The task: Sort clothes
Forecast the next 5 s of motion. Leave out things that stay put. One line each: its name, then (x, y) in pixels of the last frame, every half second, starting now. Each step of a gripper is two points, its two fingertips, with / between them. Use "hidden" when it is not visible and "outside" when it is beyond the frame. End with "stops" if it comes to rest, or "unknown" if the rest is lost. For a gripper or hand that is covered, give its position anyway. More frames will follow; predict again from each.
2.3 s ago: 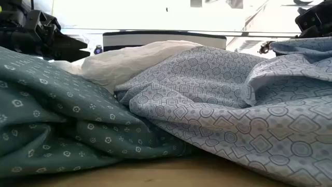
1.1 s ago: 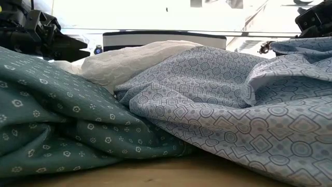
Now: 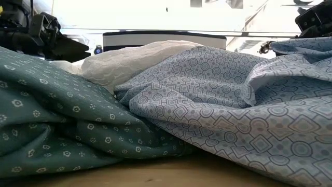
cream textured garment: (132, 73) (132, 73) (132, 73) (132, 73) (132, 73) (132, 73) (136, 56) (144, 20) hidden hidden hidden
robot's right gripper: (264, 63)/(264, 63) (263, 63)/(263, 63) (261, 55)/(261, 55) (245, 2)/(245, 2) outside/(174, 2) (135, 107)/(149, 115) (142, 89)/(144, 90) outside outside (157, 16)/(160, 21) outside

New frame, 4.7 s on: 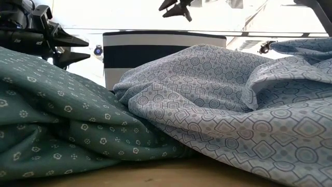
large white garment: hidden hidden hidden hidden (228, 22) (150, 15) (182, 29) hidden hidden hidden hidden
robot's right gripper: (161, 16)/(164, 22) (214, 1)/(219, 10) (264, 95)/(274, 97) (255, 125)/(256, 125) outside outside (166, 30)/(166, 30) (166, 53)/(170, 57) (193, 31)/(200, 32) (174, 70)/(180, 73) (163, 67)/(168, 72)

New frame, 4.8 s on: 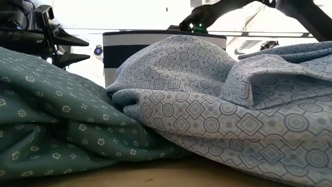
robot's right gripper: (170, 92)/(176, 95) (175, 55)/(181, 57) (174, 117)/(180, 118) (170, 69)/(175, 73) (163, 80)/(169, 81) (169, 103)/(175, 106) (163, 23)/(167, 27) (219, 3)/(223, 12) (248, 72)/(251, 83) (248, 154)/(250, 152) (246, 108)/(247, 109)

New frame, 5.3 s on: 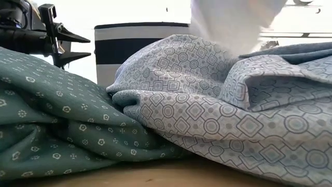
small white garment: (232, 23) hidden (167, 29) hidden hidden hidden hidden hidden hidden hidden hidden
white sock: hidden hidden hidden hidden hidden hidden hidden (185, 13) (174, 4) hidden hidden
robot's left gripper: (91, 54)/(90, 43) (91, 53)/(90, 42) (91, 53)/(91, 42) (91, 54)/(90, 43) (91, 55)/(90, 44) (90, 59)/(90, 48) (90, 58)/(90, 48) (90, 58)/(90, 48) (90, 58)/(90, 48) (91, 58)/(91, 47) (88, 42)/(88, 35)
robot's right gripper: outside outside (171, 32)/(175, 36) outside/(206, 5) (236, 29)/(233, 44) (204, 118)/(206, 116) (205, 125)/(206, 125) outside (172, 12)/(174, 13) (169, 34)/(174, 40) outside/(188, 2)

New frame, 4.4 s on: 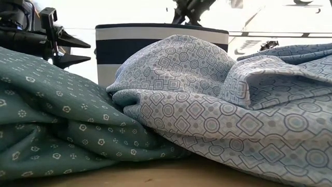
blue geometric-patterned shirt: (237, 106) (237, 106) (237, 106) (237, 106) (237, 106) (237, 106) (239, 107) (236, 96) (209, 45) (162, 10) (158, 25)
white garment with tag: hidden hidden hidden hidden hidden hidden hidden hidden (280, 134) (266, 133) (266, 133)
robot's left gripper: (90, 58)/(90, 48) (90, 48)/(90, 39) (77, 32)/(77, 28) (64, 43)/(64, 43) (56, 35)/(56, 35) (47, 27)/(47, 27) (43, 23)/(43, 23) outside outside outside outside
robot's right gripper: (168, 40)/(174, 45) outside/(185, 6) outside/(200, 6) outside (293, 14)/(276, 35) (293, 54)/(264, 77) outside/(306, 183) (284, 112)/(282, 112) outside outside (160, 29)/(160, 30)

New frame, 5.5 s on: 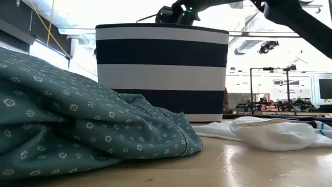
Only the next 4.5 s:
robot's right gripper: (163, 76)/(166, 78) (175, 34)/(180, 39) outside/(207, 3) (278, 17)/(254, 42) (259, 155)/(236, 152) (224, 88)/(224, 89) outside (169, 47)/(174, 51) (186, 5)/(190, 15) (268, 21)/(266, 38)

